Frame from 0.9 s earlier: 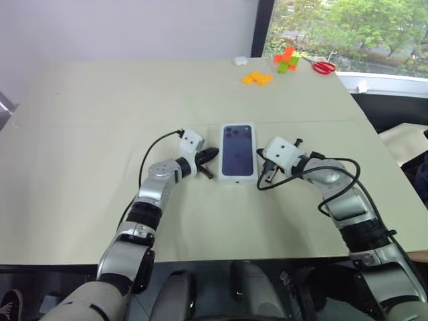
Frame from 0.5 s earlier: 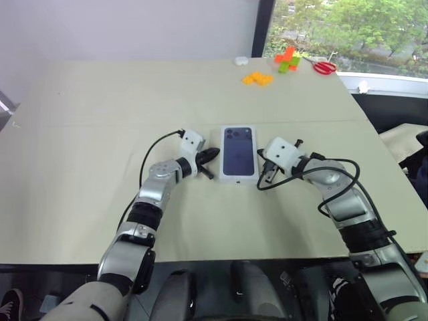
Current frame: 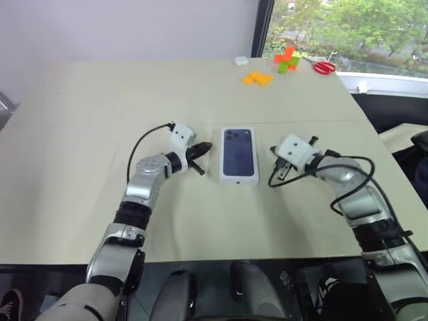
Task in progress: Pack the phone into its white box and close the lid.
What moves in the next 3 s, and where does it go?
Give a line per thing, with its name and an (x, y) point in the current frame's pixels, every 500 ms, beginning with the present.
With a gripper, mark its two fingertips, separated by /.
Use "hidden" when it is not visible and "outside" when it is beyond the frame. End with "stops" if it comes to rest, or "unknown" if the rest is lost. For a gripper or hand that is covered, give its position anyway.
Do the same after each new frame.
left gripper: (211, 143)/(213, 145) (231, 139)/(232, 141) (228, 147)/(229, 149) (224, 157)/(226, 159) (221, 146)/(222, 148) (188, 141)/(197, 152) (152, 144)/(167, 164)
right gripper: (271, 147)/(270, 149) (251, 146)/(250, 148) (250, 153)/(248, 155) (248, 161)/(247, 163) (248, 154)/(247, 156) (264, 143)/(255, 159) (286, 140)/(272, 167)

